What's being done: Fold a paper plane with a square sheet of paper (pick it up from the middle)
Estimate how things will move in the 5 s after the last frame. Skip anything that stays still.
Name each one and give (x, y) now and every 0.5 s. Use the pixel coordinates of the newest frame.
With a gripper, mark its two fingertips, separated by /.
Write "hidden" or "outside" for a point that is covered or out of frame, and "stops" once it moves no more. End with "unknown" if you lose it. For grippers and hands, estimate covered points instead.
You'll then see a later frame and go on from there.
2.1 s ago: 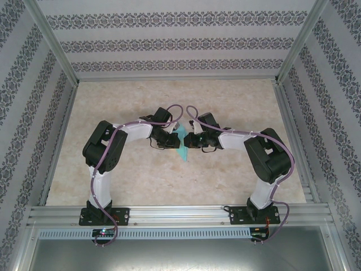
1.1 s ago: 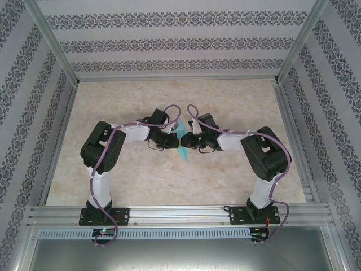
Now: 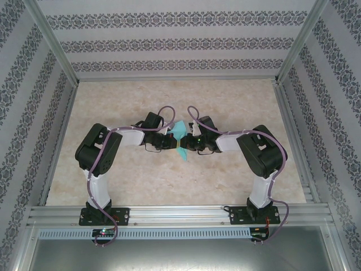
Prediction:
robot's left gripper: (177, 146)/(178, 146) (175, 143)/(175, 143) (176, 147)/(176, 147) (176, 147)/(176, 147) (176, 147)/(176, 147) (176, 147)/(176, 147) (176, 147)/(176, 147) (176, 147)/(176, 147) (175, 145)/(175, 145) (171, 136)/(174, 135) (172, 125)/(176, 124)

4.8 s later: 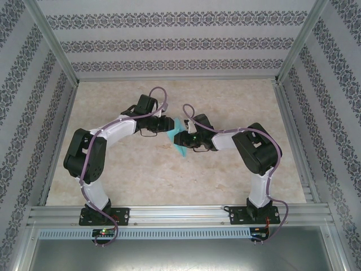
robot's left gripper: (170, 128)/(174, 127) (173, 131)/(178, 130) (176, 135)/(180, 134) (175, 137)/(178, 136) (174, 138)/(177, 137) stops
robot's right gripper: (174, 141)/(178, 142) (174, 142)/(178, 142) (174, 142)/(179, 143) (174, 142)/(179, 143) (174, 142)/(179, 143) (175, 143)/(181, 143) (175, 148)/(180, 148) (175, 150)/(180, 150) (174, 151)/(179, 151) (173, 153)/(179, 153) (173, 156)/(179, 156)

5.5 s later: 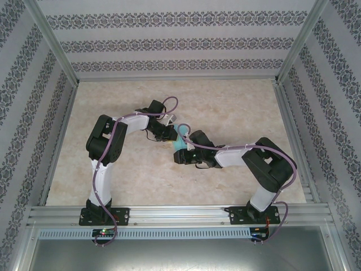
robot's left gripper: (175, 141)/(177, 140) (175, 141)/(177, 140) (175, 140)/(177, 140) (173, 132)/(177, 131) (166, 119)/(172, 119) (177, 135)/(180, 135) (176, 143)/(179, 143) stops
robot's right gripper: (174, 159)/(180, 158) (176, 162)/(181, 161) (176, 162)/(181, 161) (176, 161)/(181, 161) (175, 161)/(181, 161) (175, 161)/(181, 161) (175, 161)/(181, 161) (177, 164)/(183, 164) (185, 148)/(188, 149) (178, 135)/(180, 136) (178, 135)/(179, 136)

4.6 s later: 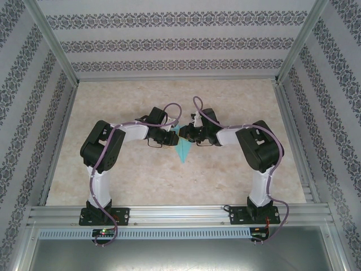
robot's right gripper: (178, 134)/(180, 136) (178, 134)/(180, 135) (181, 132)/(182, 133) (183, 127)/(183, 127) (180, 125)/(181, 126) (183, 123)/(183, 123) (188, 118)/(188, 118) (189, 132)/(189, 132) (182, 143)/(182, 143) (182, 145)/(182, 145) (182, 140)/(182, 140)

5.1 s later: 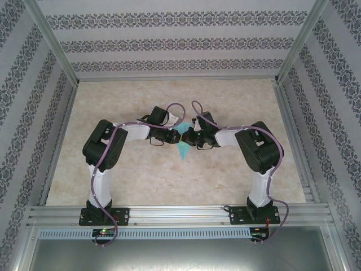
folded turquoise paper: (183, 138) (183, 138) (183, 138) (184, 138) (184, 138) (186, 138) (185, 138) (185, 137) (185, 137) (183, 133) (181, 124)
robot's left gripper: (179, 140)/(180, 140) (179, 140)/(180, 140) (179, 140)/(180, 140) (179, 140)/(180, 140) (179, 140)/(180, 140) (180, 140)/(182, 141) (178, 136)/(182, 137) (176, 137)/(180, 138) (172, 133)/(177, 135) (164, 136)/(172, 137) (163, 140)/(174, 135)
robot's right gripper: (182, 140)/(182, 140) (180, 145)/(180, 145) (179, 150)/(179, 150) (180, 156)/(180, 156) (185, 158)/(185, 158) (187, 135)/(190, 137) (184, 132)/(187, 134) (181, 132)/(185, 134) (181, 132)/(182, 132) (180, 124)/(180, 124) (179, 116)/(179, 116)

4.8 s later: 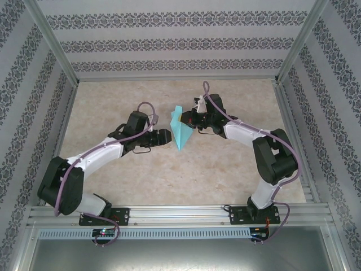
folded turquoise paper: (182, 126) (180, 120) (180, 118) (180, 118) (180, 118) (165, 113) (159, 119) (167, 133) (172, 140) stops
robot's left gripper: (161, 140)/(171, 138) (171, 138)/(179, 131) (174, 138)/(182, 131) (179, 133)/(182, 130) (180, 132)/(181, 132) (170, 133)/(171, 132) (145, 132)/(147, 132) (160, 146)/(163, 149) (169, 151)/(177, 160) (162, 145)/(176, 153) (142, 145)/(159, 145)
robot's right gripper: (179, 120)/(179, 120) (179, 114)/(180, 114) (180, 110)/(180, 110) (180, 111)/(180, 111) (180, 111)/(180, 111) (189, 110)/(193, 115) (198, 117)/(205, 121) (207, 120)/(212, 124) (205, 123)/(211, 127) (191, 131)/(196, 134) (167, 139)/(171, 140)

